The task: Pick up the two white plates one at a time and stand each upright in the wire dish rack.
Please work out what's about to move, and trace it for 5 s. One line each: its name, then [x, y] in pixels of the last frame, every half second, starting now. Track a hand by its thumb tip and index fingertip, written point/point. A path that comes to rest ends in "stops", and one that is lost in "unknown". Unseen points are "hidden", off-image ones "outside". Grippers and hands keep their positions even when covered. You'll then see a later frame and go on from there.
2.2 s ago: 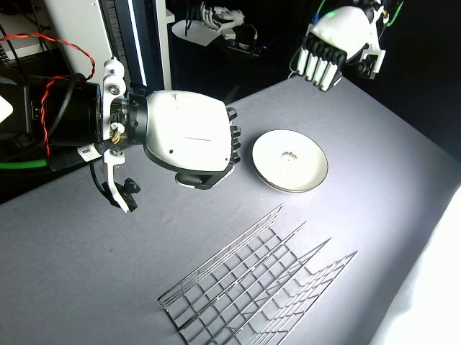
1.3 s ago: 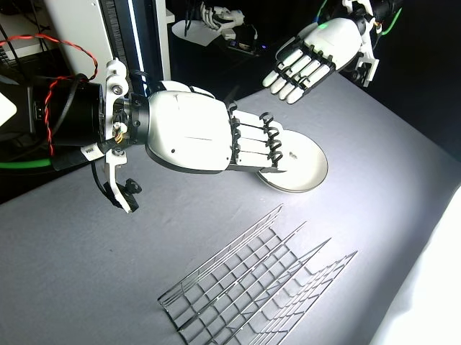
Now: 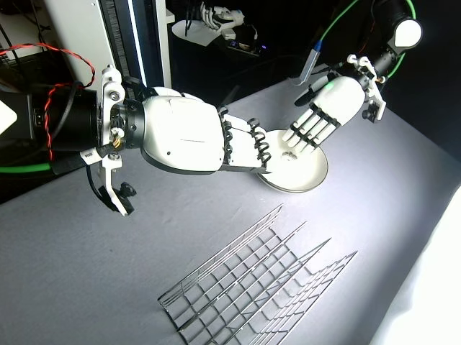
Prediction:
white plate: [290, 160] [290, 160] [290, 160] [288, 160] [280, 162] [275, 164] stops
left robot hand: [204, 103]/[269, 137] [202, 110]/[259, 131] [201, 118]/[249, 125] [216, 132]/[257, 133] [213, 146]/[256, 137] [208, 166]/[256, 140] [212, 187]/[259, 146] [229, 191]/[269, 151] [240, 188]/[275, 153] [247, 182]/[276, 154] [252, 175]/[278, 154]
right robot hand: [296, 104]/[284, 139] [299, 106]/[287, 142] [302, 109]/[291, 144] [297, 110]/[286, 146] [286, 116]/[277, 152] [279, 121]/[270, 157] stops

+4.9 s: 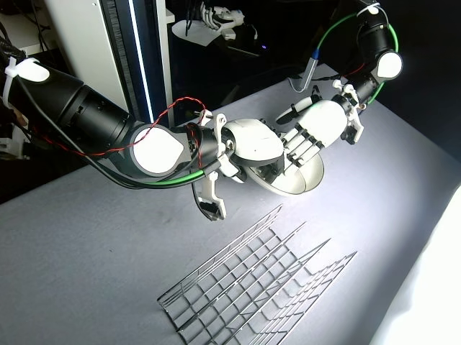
white plate: [274, 163] [273, 159] [272, 149] [277, 134] [290, 129] [312, 133] [311, 157] [302, 188] [286, 229] [269, 274] [253, 278]
wire dish rack: [255, 287] [255, 287] [255, 287] [255, 287] [255, 287] [255, 287] [255, 287] [255, 287] [255, 287] [255, 287] [248, 280]
left robot hand: [252, 176]/[278, 155] [253, 165]/[281, 145] [256, 146]/[287, 125] [265, 126]/[297, 102] [277, 115]/[313, 83] [297, 118]/[341, 89] [293, 138]/[340, 109] [282, 163]/[330, 139] [268, 187]/[311, 198] [254, 226]/[296, 257] [237, 244]/[274, 273]
right robot hand: [277, 122]/[269, 157] [294, 110]/[293, 147] [326, 86]/[341, 124] [337, 74]/[358, 111] [333, 80]/[353, 117] [334, 85]/[352, 127] [326, 89]/[342, 130] [316, 93]/[329, 131] [308, 90]/[315, 133] [303, 95]/[307, 136] [294, 98]/[293, 137]

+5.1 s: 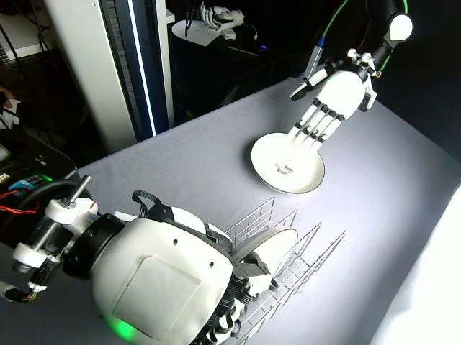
white plate: [288, 163] [288, 163] [289, 162] [290, 162] [291, 162] [292, 162] [296, 159] [303, 157] stops
left robot hand: [234, 248]/[270, 277] [241, 206]/[312, 237] [247, 165]/[354, 197] [243, 158]/[339, 169] [236, 159]/[309, 145] [228, 160]/[279, 120] [226, 156]/[276, 118] [229, 157]/[273, 123] [243, 164]/[280, 133] [262, 167]/[297, 138] [271, 174]/[304, 147]
right robot hand: [292, 98]/[290, 137] [292, 103]/[292, 143] [292, 108]/[294, 148] [295, 110]/[297, 151] [298, 113]/[301, 153] [300, 115]/[305, 155] [298, 116]/[305, 156] stops

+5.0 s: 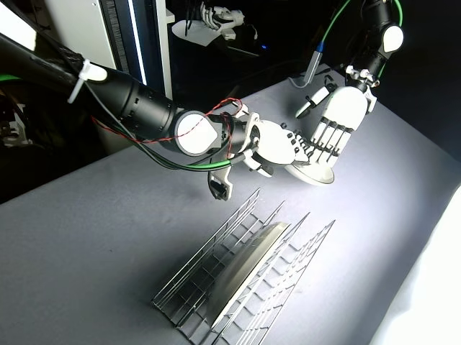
white plate: [302, 157] [300, 159] [300, 160] [299, 159] [296, 159] [293, 160] [293, 160] [294, 159] [292, 160] [290, 161] [287, 162]
left robot hand: [271, 174]/[304, 147] [272, 177]/[305, 150] [270, 178]/[303, 152] [275, 172]/[300, 149] [272, 170]/[298, 150] [268, 168]/[295, 150] [267, 165]/[295, 149] [268, 161]/[296, 146] [268, 156]/[307, 135] [268, 150]/[317, 124] [268, 145]/[328, 114]
right robot hand: [297, 116]/[305, 157] [297, 116]/[305, 157] [297, 116]/[305, 157] [297, 116]/[305, 157] [299, 115]/[306, 156] [302, 114]/[308, 155] [304, 113]/[310, 154] [305, 112]/[313, 154] [305, 109]/[310, 151] [304, 106]/[308, 148] [303, 103]/[306, 145]

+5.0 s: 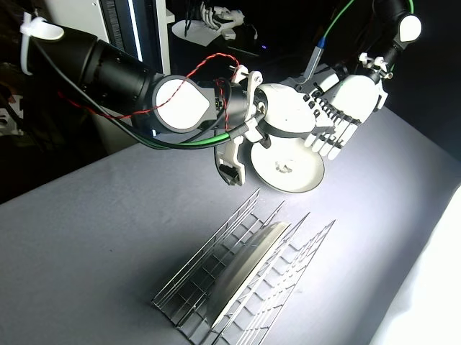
white plate: [287, 162] [288, 161] [291, 156] [292, 149] [292, 149] [292, 149] [291, 150] [291, 150] [290, 150] [288, 146] [281, 142]
left robot hand: [268, 145]/[328, 114] [272, 145]/[338, 107] [269, 141]/[335, 104] [257, 140]/[316, 103] [241, 148]/[295, 118] [239, 155]/[291, 127] [245, 163]/[293, 137] [254, 167]/[297, 143] [259, 166]/[299, 145] [269, 154]/[299, 139] [266, 144]/[297, 127]
right robot hand: [303, 103]/[306, 145] [298, 101]/[300, 144] [295, 101]/[298, 145] [290, 103]/[292, 144] [290, 103]/[292, 144] [290, 103]/[292, 144] [290, 103]/[292, 144] [290, 103]/[292, 144] [289, 104]/[292, 144] [291, 102]/[296, 142] [305, 94]/[312, 135]

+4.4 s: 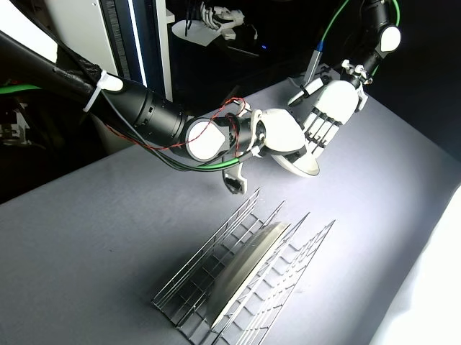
white plate: [248, 275] [248, 275] [248, 275] [248, 275] [248, 275] [248, 275] [248, 275] [248, 276] [247, 284] [248, 284] [243, 280]
white plate: [290, 147] [282, 143] [275, 138] [273, 124] [276, 125] [281, 140] [277, 166] [258, 206] [240, 231] stops
left robot hand: [270, 156]/[300, 142] [267, 146]/[297, 129] [263, 136]/[295, 117] [262, 116]/[296, 93] [263, 113]/[302, 88] [266, 123]/[310, 101] [261, 145]/[306, 127] [245, 183]/[285, 172] [230, 208]/[267, 203] [227, 196]/[291, 197] [230, 154]/[331, 169]
right robot hand: [289, 104]/[292, 144] [302, 96]/[309, 136] [315, 87]/[325, 129] [324, 76]/[338, 118] [326, 73]/[340, 114] [323, 74]/[336, 116] [321, 75]/[334, 117] [320, 76]/[332, 118] [320, 78]/[332, 119] [318, 76]/[329, 118] [311, 71]/[319, 111]

